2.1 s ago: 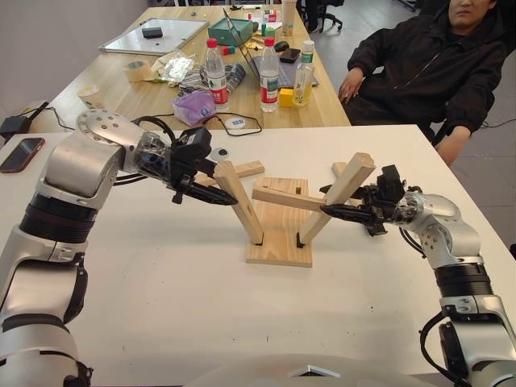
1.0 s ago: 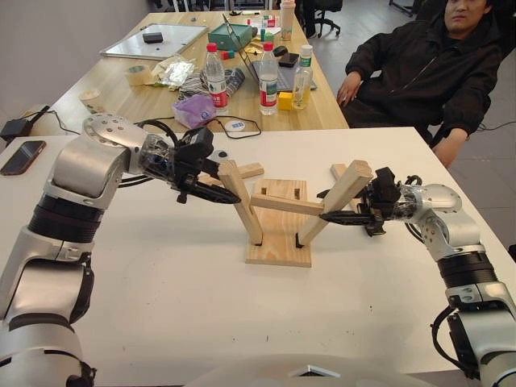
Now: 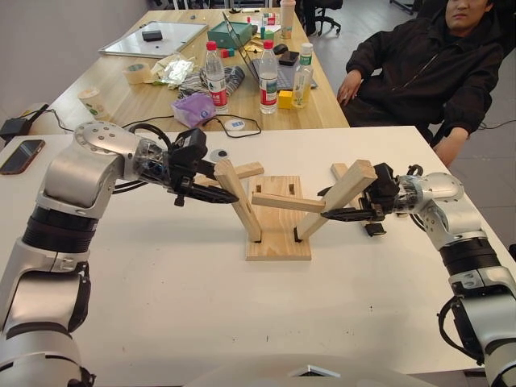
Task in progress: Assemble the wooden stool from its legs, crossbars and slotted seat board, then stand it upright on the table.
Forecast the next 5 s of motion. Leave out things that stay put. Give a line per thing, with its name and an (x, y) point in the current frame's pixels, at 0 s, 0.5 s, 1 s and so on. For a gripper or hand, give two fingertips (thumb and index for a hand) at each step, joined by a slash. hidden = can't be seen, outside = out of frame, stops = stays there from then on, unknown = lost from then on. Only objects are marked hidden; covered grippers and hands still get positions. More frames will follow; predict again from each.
slotted wooden seat board: (278, 218) (277, 217) (278, 216) (279, 215) (281, 214) (281, 214) (279, 213) (277, 213) (275, 213) (272, 214) (267, 216)
wooden stool leg: (238, 200) (239, 198) (240, 198) (243, 198) (244, 198) (244, 198) (240, 198) (239, 198) (236, 200) (233, 202) (227, 204)
wooden stool leg: (336, 199) (335, 198) (335, 195) (333, 192) (331, 194) (330, 194) (328, 194) (327, 193) (325, 193) (321, 194) (314, 195)
short wooden crossbar: (288, 202) (286, 202) (288, 200) (286, 199) (286, 200) (285, 200) (284, 201) (282, 201) (280, 202) (276, 204) (270, 205)
left gripper: (239, 200)/(232, 175) (239, 198)/(234, 174) (243, 198)/(236, 175) (245, 198)/(239, 176) (248, 198)/(240, 175) (246, 198)/(239, 176) (243, 198)/(236, 177) (241, 198)/(235, 177) (239, 200)/(231, 179) (236, 202)/(229, 182) (230, 204)/(222, 183)
right gripper: (320, 214)/(318, 193) (318, 213)/(315, 192) (320, 211)/(316, 190) (319, 209)/(314, 189) (318, 211)/(312, 192) (317, 211)/(311, 192) (315, 211)/(310, 192) (314, 211)/(308, 192) (311, 211)/(306, 191) (317, 224)/(310, 204) (334, 256)/(325, 235)

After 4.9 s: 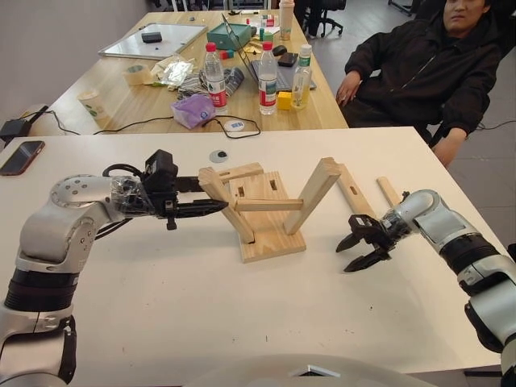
slotted wooden seat board: (267, 216) (269, 216) (272, 215) (274, 214) (274, 213) (275, 213) (276, 213) (277, 214) (279, 214) (279, 211) (277, 209)
wooden stool leg: (227, 204) (231, 203) (235, 201) (238, 201) (239, 201) (239, 201) (240, 201) (244, 203) (249, 205) (251, 201) (248, 196)
wooden stool leg: (313, 195) (317, 196) (323, 195) (325, 194) (326, 192) (327, 191) (327, 191) (328, 190) stops
short wooden crossbar: (269, 205) (274, 204) (278, 203) (280, 201) (280, 201) (281, 200) (282, 201) (286, 201) (291, 202) (292, 200) (287, 199)
left gripper: (229, 204)/(221, 184) (234, 203)/(227, 182) (240, 201)/(232, 180) (242, 201)/(235, 180) (243, 201)/(236, 180) (244, 201)/(237, 181) (245, 201)/(238, 182) (250, 203)/(242, 183) (256, 205)/(248, 185) (254, 202)/(244, 176) (239, 195)/(228, 169)
right gripper: (343, 271)/(335, 252) (295, 198)/(283, 170) (265, 202)/(254, 173) (257, 219)/(251, 196) (256, 212)/(253, 195) (255, 205)/(256, 193) (256, 207)/(256, 195) (258, 210)/(258, 199) (261, 214)/(261, 202) (261, 193)/(259, 179) (270, 176)/(269, 162)
hand on the left: (352, 98)/(343, 106) outside (360, 94)/(350, 103) (359, 95)/(350, 104) (359, 95)/(349, 104) (358, 96)/(348, 105) (358, 97)/(349, 105) (358, 98)/(350, 106) (359, 98)/(350, 106) (360, 92)/(351, 99) (361, 90)/(352, 96)
hand on the right: (432, 151)/(435, 166) outside (440, 149)/(443, 165) (440, 150)/(442, 165) (439, 150)/(442, 166) (439, 151)/(442, 166) (439, 151)/(442, 167) (438, 151)/(442, 167) (438, 151)/(442, 166) (448, 148)/(451, 163) (457, 148)/(460, 161)

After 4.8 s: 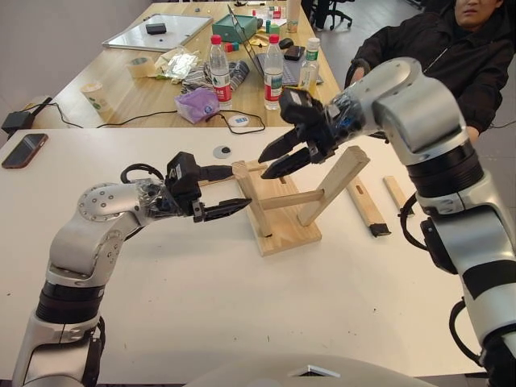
slotted wooden seat board: (280, 210) (274, 209) (268, 207) (262, 206) (261, 206) (260, 206) (261, 206) (260, 206) (262, 206) (268, 211) (276, 218)
wooden stool leg: (252, 198) (241, 193) (229, 189) (218, 184) (216, 182) (215, 181) (215, 181) (214, 181) (216, 181) (223, 180) (230, 180)
wooden stool leg: (334, 185) (322, 188) (310, 190) (298, 193) (296, 194) (294, 194) (295, 194) (294, 194) (296, 194) (295, 204) (293, 216)
short wooden crossbar: (292, 199) (281, 198) (269, 198) (258, 197) (256, 196) (254, 196) (255, 196) (255, 196) (256, 195) (258, 199) (260, 204)
left gripper: (252, 200)/(239, 170) (221, 187)/(211, 168) (191, 174)/(182, 165) (160, 160)/(154, 163) (198, 125)/(190, 127) (206, 114)/(198, 115) (178, 190)/(172, 189) (248, 237)/(246, 235) (254, 238)/(251, 235) (266, 245)/(263, 243) (279, 254)/(276, 251)
right gripper: (260, 177)/(258, 161) (285, 174)/(286, 163) (310, 171)/(313, 164) (335, 168)/(341, 166) (317, 131)/(324, 130) (302, 114)/(309, 114) (297, 167)/(302, 163) (291, 193)/(293, 189) (286, 185)/(288, 181) (294, 195)/(296, 191) (305, 210)/(307, 205)
hand on the left: (360, 87)/(352, 94) (362, 95)/(352, 99) (363, 102)/(352, 104) (364, 110)/(352, 109) (368, 101)/(359, 101) (373, 90)/(366, 92) (381, 81)/(375, 85) outside outside outside outside
hand on the right: (456, 147)/(459, 160) (459, 149)/(461, 162) (463, 151)/(463, 164) (467, 153)/(464, 165) (462, 154)/(464, 162) (458, 154)/(463, 159) (447, 148)/(451, 156) (425, 136)/(431, 150) (442, 91)/(441, 104) outside outside

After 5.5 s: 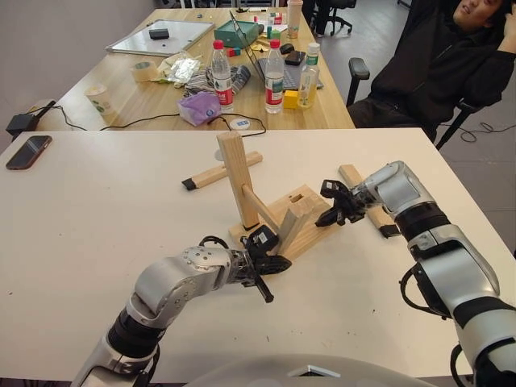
slotted wooden seat board: (284, 224) (285, 232) (286, 239) (285, 241) (280, 234) (276, 229) stops
wooden stool leg: (238, 179) (256, 171) (274, 163) (290, 157) (301, 155) (310, 153) stops
wooden stool leg: (292, 228) (267, 215) (243, 203) (230, 188) (236, 171) (240, 157) stops
short wooden crossbar: (262, 210) (261, 199) (261, 189) (263, 179) (270, 170) (275, 163) stops
left gripper: (292, 264)/(289, 260) (274, 261)/(271, 258) (257, 258)/(254, 255) (237, 246)/(234, 244) (214, 221)/(210, 219) (192, 200)/(187, 200) (180, 194)/(175, 194) (184, 178)/(180, 176) (182, 184)/(177, 182) (187, 184)/(183, 180) (193, 181)/(189, 178)
right gripper: (315, 225)/(318, 220) (321, 226)/(323, 221) (326, 226)/(329, 222) (337, 219)/(341, 215) (359, 199)/(362, 195) (378, 186)/(382, 182) (392, 200)/(395, 195) (405, 211)/(402, 201) (399, 210)/(399, 202) (391, 209)/(391, 203) (386, 208)/(385, 202)

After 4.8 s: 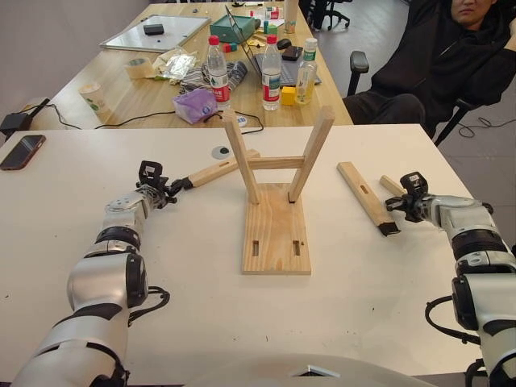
wooden stool leg: (219, 170) (219, 170) (219, 170) (219, 170) (219, 170) (204, 177) (192, 185) (182, 189) (165, 188) (155, 197) (183, 231)
thin wooden stick: (272, 27) (272, 27) (272, 27) (272, 27) (321, 13) (277, 117) (269, 77) (274, 27) stops
black smartphone: (291, 55) (291, 55) (291, 55) (291, 55) (291, 55) (291, 55) (291, 55) (291, 55) (298, 48) (345, 46) (435, 67)
left gripper: (183, 183)/(179, 180) (199, 177)/(196, 175) (185, 169)/(180, 170) (183, 177)/(179, 176) (169, 175)/(164, 175) (167, 177)/(163, 177) (169, 189)/(164, 187) (167, 205)/(162, 201) (163, 215)/(158, 210) (169, 226)/(165, 221) (181, 263)/(177, 259)
right gripper: (386, 208)/(385, 202) (386, 209)/(385, 202) (386, 210)/(385, 203) (386, 211)/(385, 204) (382, 210)/(382, 203) (380, 210)/(379, 202) (380, 211)/(379, 202) (379, 212)/(378, 202) (378, 212)/(377, 203) stops
hand on the left: outside outside (297, 15)/(295, 13) (284, 30)/(282, 26) (325, 21)/(321, 16) (291, 112)/(281, 108) (280, 74)/(272, 70) (285, 36)/(280, 32) (302, 46)/(295, 40) (350, 48)/(342, 44) (435, 59)/(430, 70)
hand on the right: outside outside (472, 7)/(466, 14) (402, 88)/(398, 96) (403, 120)/(396, 123) (417, 125)/(413, 130) (408, 108)/(403, 113) (415, 91)/(409, 97) (438, 85)/(432, 93) (441, 81)/(434, 89) (455, 69)/(445, 79)

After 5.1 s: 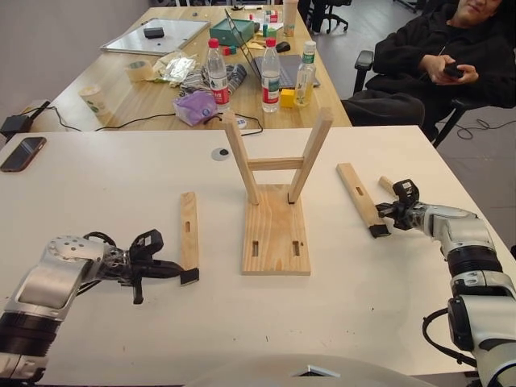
wooden stool leg: (189, 238) (189, 238) (189, 238) (189, 238) (189, 238) (189, 238) (189, 238) (189, 238) (189, 238) (185, 239) (176, 241)
short wooden crossbar: (401, 193) (402, 195) (402, 195) (405, 143) (320, 12) (279, 36) (272, 37) (190, 151) (159, 200) (162, 205) (164, 208)
black smartphone: (453, 71) (469, 51) (470, 51) (472, 49) (475, 49) (475, 53) (475, 51) (475, 53) (474, 52) stops
left gripper: (184, 271)/(180, 266) (193, 197)/(183, 188) (192, 161)/(179, 153) (193, 131)/(178, 124) (286, 0)/(262, 0) (270, 0)/(254, 0) (264, 0)/(252, 0) (186, 126)/(176, 127) (156, 181)/(147, 182) (159, 186)/(151, 188) (164, 189)/(156, 191)
right gripper: (378, 214)/(376, 206) (386, 178)/(396, 173) (406, 212)/(414, 206) (405, 168)/(410, 164) (316, 52)/(320, 42) (285, 94)/(297, 84) (281, 95)/(293, 85) (296, 148)/(304, 123) (304, 171)/(313, 139) (305, 175)/(318, 141) (307, 176)/(321, 142)
hand on the left: (452, 61)/(447, 76) (453, 54)/(452, 64) (460, 49)/(456, 64) (424, 98)/(423, 106) outside (424, 87)/(422, 96) (425, 88)/(422, 97) (427, 97)/(424, 104) (428, 100)/(424, 107) stops
hand on the right: (458, 67)/(447, 77) (474, 55)/(458, 54) (481, 56)/(465, 53) (484, 55)/(467, 50) (486, 56)/(469, 51) (485, 58)/(469, 53) (485, 58)/(469, 52) (485, 59)/(470, 53) (485, 59)/(469, 53) (484, 60)/(468, 54) (481, 61)/(465, 55)

